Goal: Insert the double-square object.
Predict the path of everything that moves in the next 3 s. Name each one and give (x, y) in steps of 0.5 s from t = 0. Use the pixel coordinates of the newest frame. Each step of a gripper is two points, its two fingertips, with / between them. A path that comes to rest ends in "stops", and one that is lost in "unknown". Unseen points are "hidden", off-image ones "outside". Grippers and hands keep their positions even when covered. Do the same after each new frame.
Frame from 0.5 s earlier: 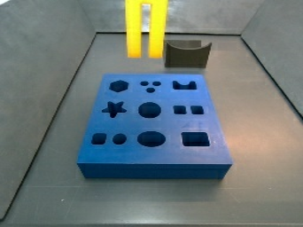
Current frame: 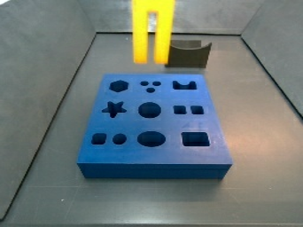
yellow double-square peg: (153, 2) (174, 19) (192, 33) (205, 49) (209, 62) (204, 72) (201, 77)
robot gripper: outside (160, 1)/(212, 3) (172, 12)/(221, 15) (186, 32)/(233, 34) (191, 48)/(236, 50) (186, 58)/(230, 60) (183, 64)/(226, 66)

